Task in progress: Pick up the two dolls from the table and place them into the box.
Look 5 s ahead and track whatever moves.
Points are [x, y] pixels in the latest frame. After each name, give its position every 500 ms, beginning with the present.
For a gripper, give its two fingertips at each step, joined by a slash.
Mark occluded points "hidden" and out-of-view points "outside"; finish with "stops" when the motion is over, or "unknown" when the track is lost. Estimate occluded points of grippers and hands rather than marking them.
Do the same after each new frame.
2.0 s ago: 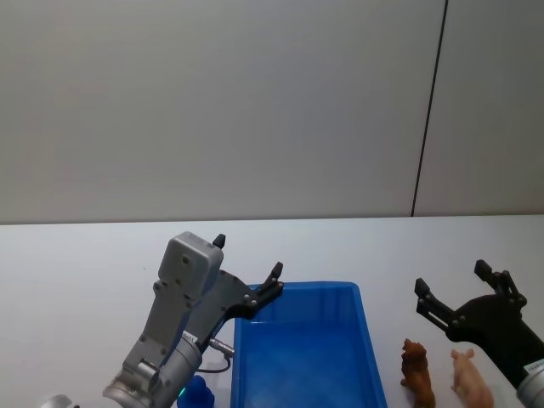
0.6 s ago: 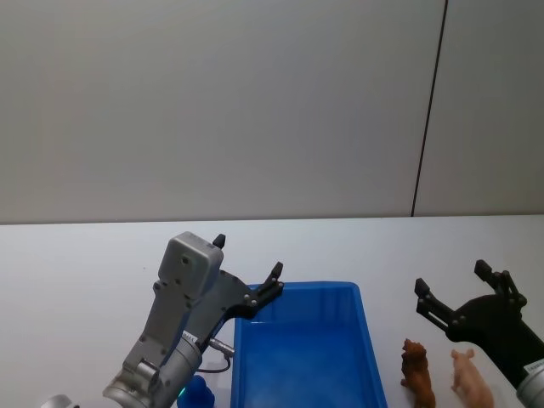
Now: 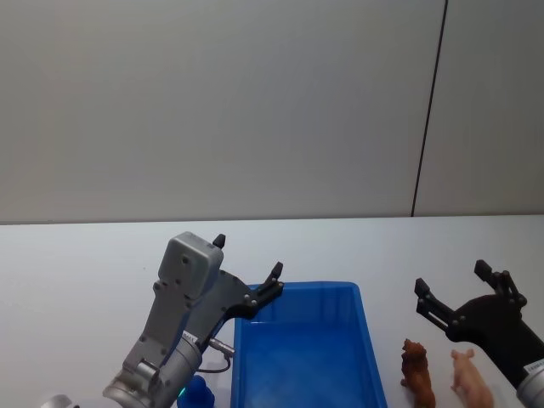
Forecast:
pink toy pig: [472, 382] [472, 382] [472, 382] [472, 382] [472, 382] [472, 382] [469, 372] [461, 347] [427, 324] [359, 316] [288, 404]
robot's right gripper: [420, 286]/[476, 267] [420, 286]/[476, 267] [435, 296]/[492, 281] [450, 327]/[508, 314] [450, 364]/[508, 351] [450, 394]/[504, 380] [461, 398]/[490, 390] [458, 371]/[480, 365] [420, 334]/[443, 326] [348, 334]/[370, 323] [307, 350]/[350, 326]

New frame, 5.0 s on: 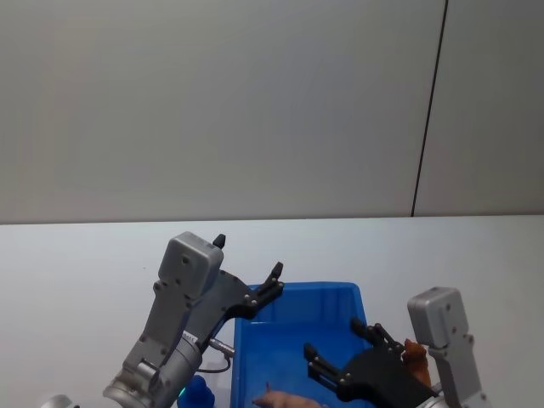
brown toy lion: [417, 377] hidden [417, 377] [417, 377] [417, 377] [418, 375] [395, 370] [355, 366] [315, 361] [299, 359] [298, 358]
robot's right gripper: [307, 350]/[350, 326] [335, 354]/[386, 329] [389, 366]/[445, 345] [412, 379]/[468, 362] [399, 393]/[450, 376] [406, 394]/[433, 385] [411, 373]/[429, 367] [379, 333]/[398, 324] [310, 324]/[337, 308] [295, 325]/[342, 297] [337, 320]/[391, 295]

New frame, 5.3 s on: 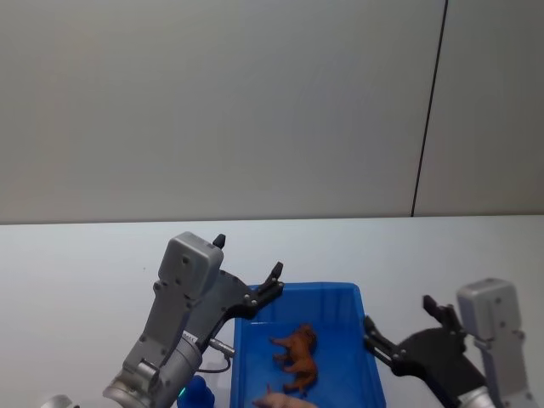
round blue toy: [196, 395] [196, 395] [196, 395] [196, 395] [196, 395] [196, 395] [196, 395] [196, 395] [200, 392] [203, 363] [222, 325]
robot's left gripper: [221, 237]/[276, 264] [219, 239]/[274, 266] [193, 266]/[247, 291] [160, 310]/[214, 331] [151, 346]/[203, 367] [152, 366]/[202, 386] [166, 367]/[214, 388] [184, 367]/[216, 382] [197, 370]/[211, 377] [201, 342]/[210, 348] [220, 297]/[225, 301]
robot's right gripper: [367, 323]/[423, 303] [395, 329]/[453, 311] [403, 331]/[462, 314] stops

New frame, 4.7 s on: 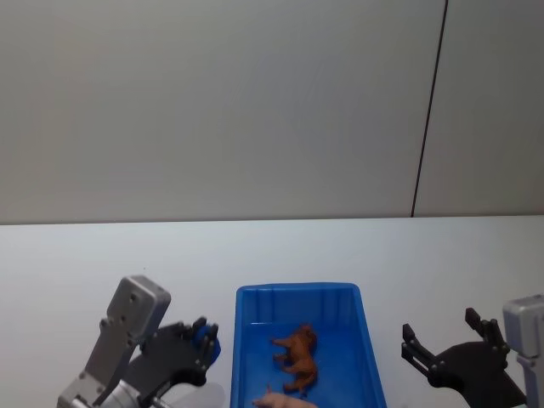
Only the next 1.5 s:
round blue toy: [203, 346] [235, 310] [285, 323] [335, 335]
robot's left gripper: [203, 320]/[211, 325] [238, 286]/[243, 290] [280, 269]/[300, 285] [288, 257]/[330, 292]

